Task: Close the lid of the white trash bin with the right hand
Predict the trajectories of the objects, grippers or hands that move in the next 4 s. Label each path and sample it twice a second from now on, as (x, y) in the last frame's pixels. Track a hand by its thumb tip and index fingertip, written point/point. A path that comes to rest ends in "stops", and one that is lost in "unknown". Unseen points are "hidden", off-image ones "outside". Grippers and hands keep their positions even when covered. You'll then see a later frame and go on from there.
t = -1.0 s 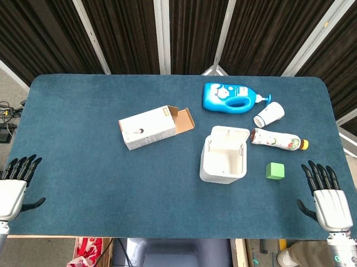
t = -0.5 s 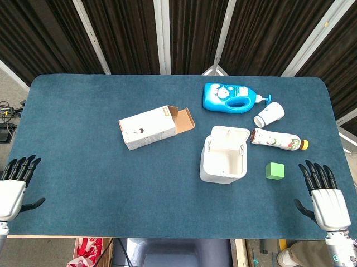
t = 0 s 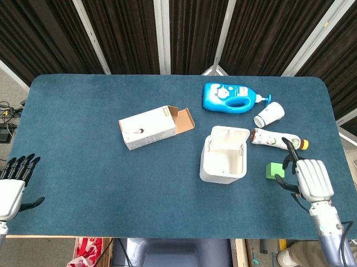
white trash bin lid: (229, 138) (229, 138) (228, 139) (227, 141) (226, 148) (226, 155) stops
right robot hand: (276, 175)/(282, 138) (264, 147)/(262, 117) (247, 145)/(243, 120) (239, 154)/(231, 136) (234, 169)/(225, 151) (229, 182)/(219, 163) (228, 186)/(217, 164) (229, 184)/(219, 161) (236, 171)/(228, 145)

